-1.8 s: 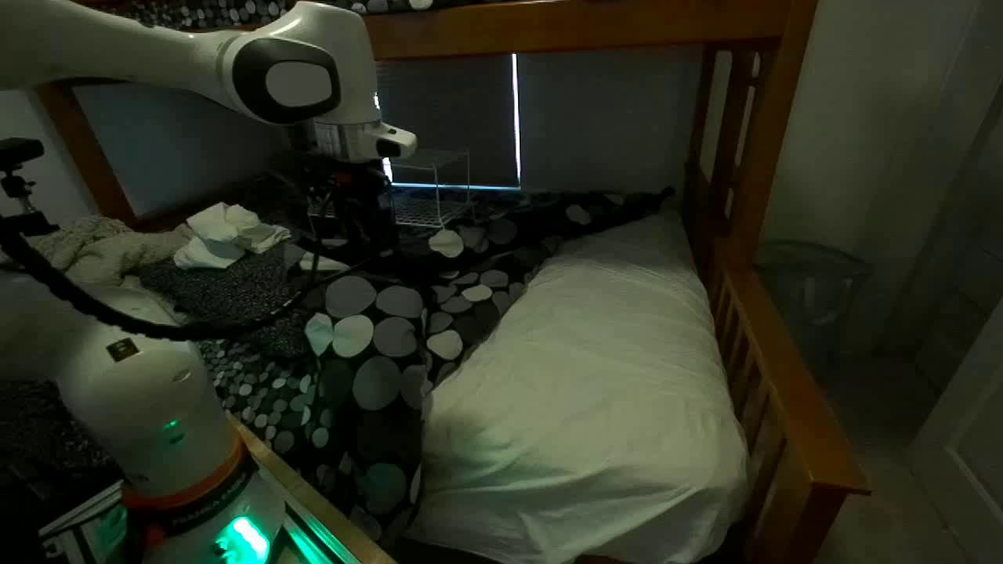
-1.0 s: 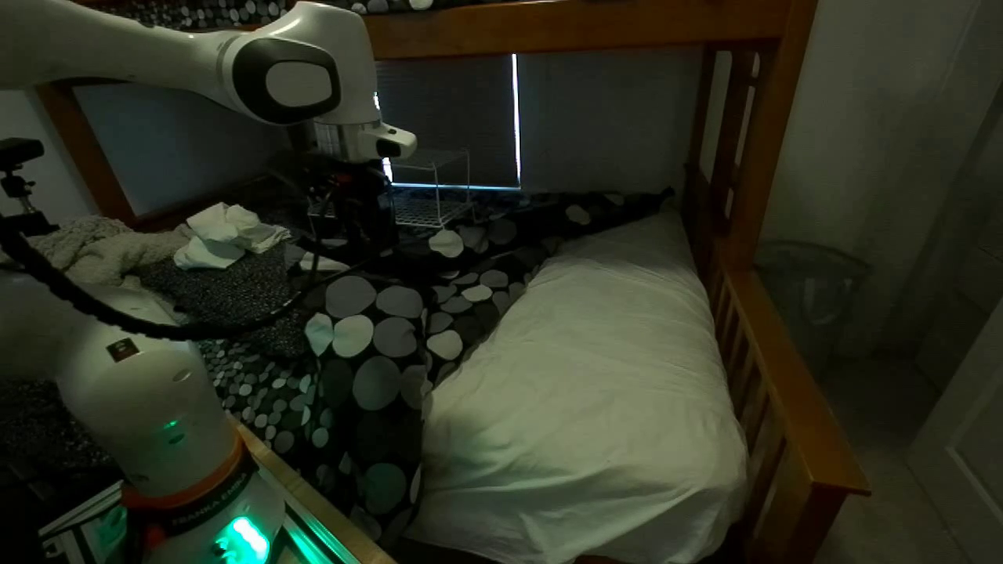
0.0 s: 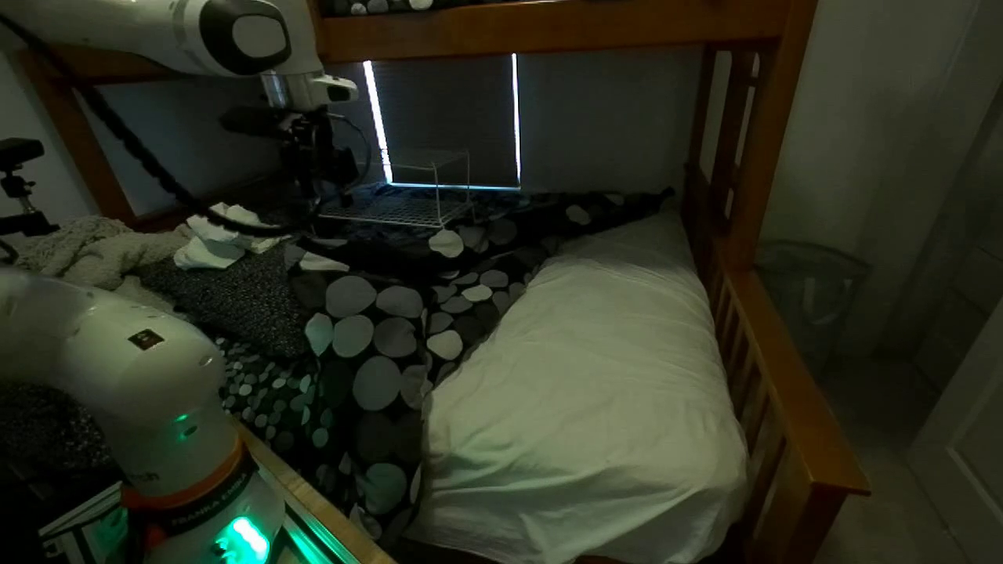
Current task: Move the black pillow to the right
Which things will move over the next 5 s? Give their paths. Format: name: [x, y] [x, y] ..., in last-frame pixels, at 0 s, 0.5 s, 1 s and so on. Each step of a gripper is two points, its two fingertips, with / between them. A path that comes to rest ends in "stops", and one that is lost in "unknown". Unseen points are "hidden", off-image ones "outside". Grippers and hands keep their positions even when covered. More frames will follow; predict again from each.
gripper: [350, 208]/[314, 201] [277, 160]/[234, 163] [274, 158]/[231, 161] [294, 169]/[252, 176] [293, 191]/[258, 201] [292, 192]/[259, 202] [305, 207]/[274, 217] [323, 229]/[296, 240] [327, 234]/[305, 247] [325, 244]/[307, 256] [319, 251]/[312, 255]

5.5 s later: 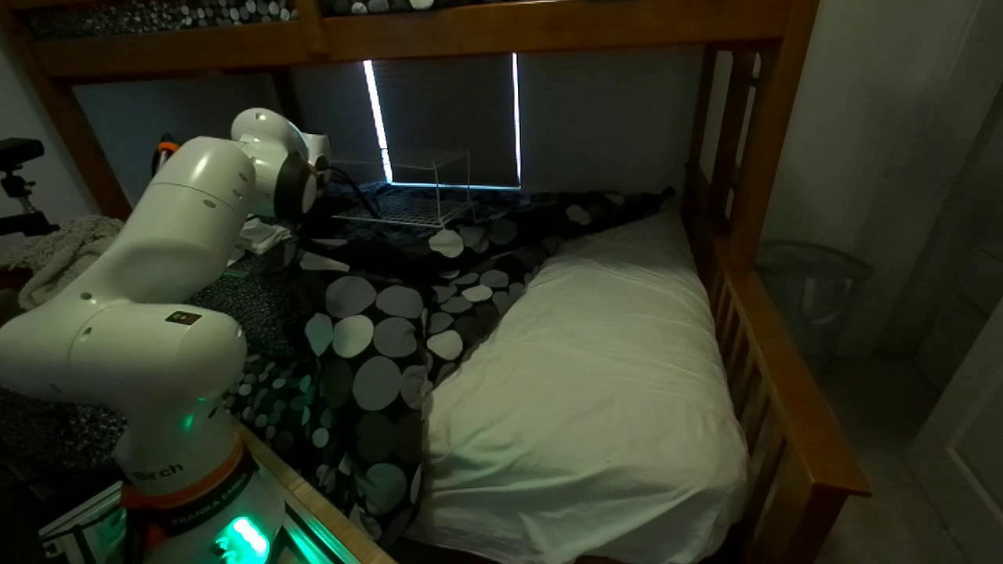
black speckled pillow: [232, 291] [241, 281] [256, 263] [271, 247] [290, 231] [298, 217] [294, 205] [295, 189] [254, 174] [263, 183] [282, 195]
white cloth: [227, 238] [218, 231] [213, 224] [225, 212] [211, 226] [212, 259] [216, 284] stops
gripper: [315, 248]/[315, 249] [302, 213]/[301, 214] [292, 196]/[291, 197] [308, 176]/[307, 176] [292, 164]/[291, 165] [288, 139]/[288, 140] [282, 126]/[281, 127] [267, 101]/[266, 101] [259, 88]/[258, 88] [294, 97]/[293, 98] [327, 119]/[326, 120]

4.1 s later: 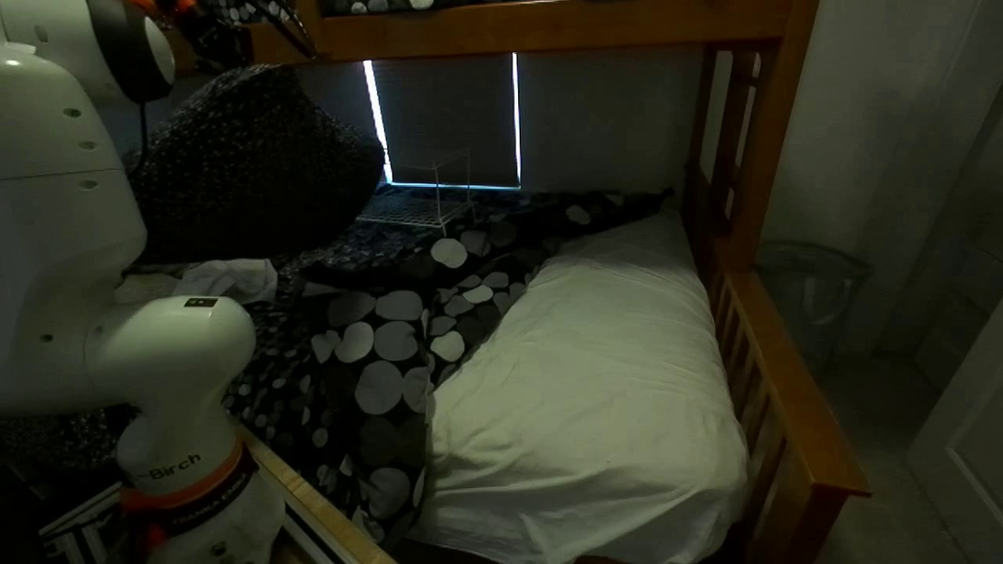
black speckled pillow: [248, 172] [266, 185] [284, 197] [303, 210] [335, 254] [384, 263] [464, 273] [491, 286] [509, 299] [569, 316] [645, 334]
gripper: [262, 88]/[261, 89] [300, 100]/[299, 101] [326, 119]/[325, 120] [323, 119]/[322, 120] [363, 155]/[362, 156] [423, 184]/[422, 184] [490, 187]/[489, 187] [490, 187]/[489, 188] [533, 213]/[532, 213] [617, 209]/[616, 209] [646, 237]/[645, 237]

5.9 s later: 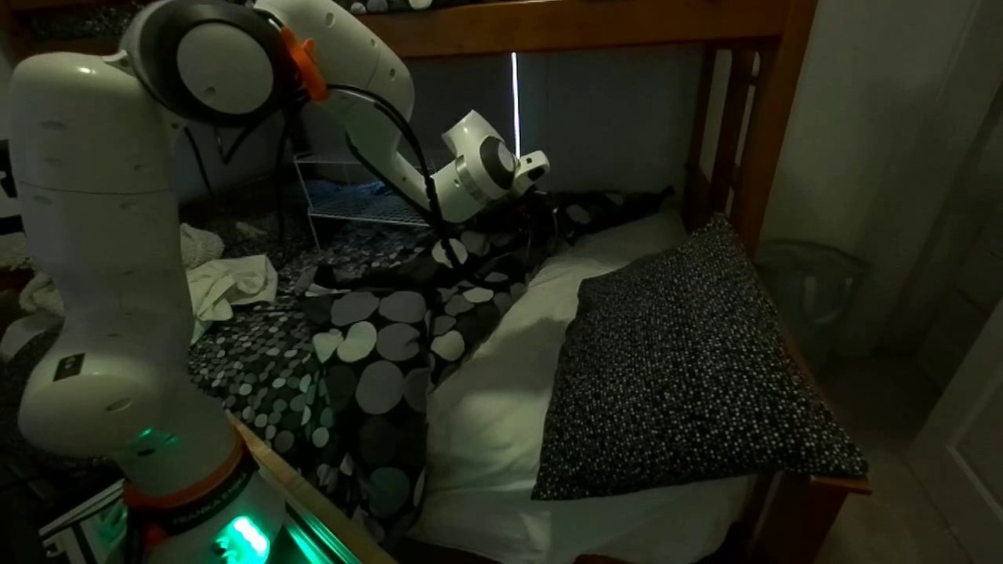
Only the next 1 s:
gripper: [573, 243]/[546, 243] [514, 243]/[483, 240] [483, 232]/[446, 228]

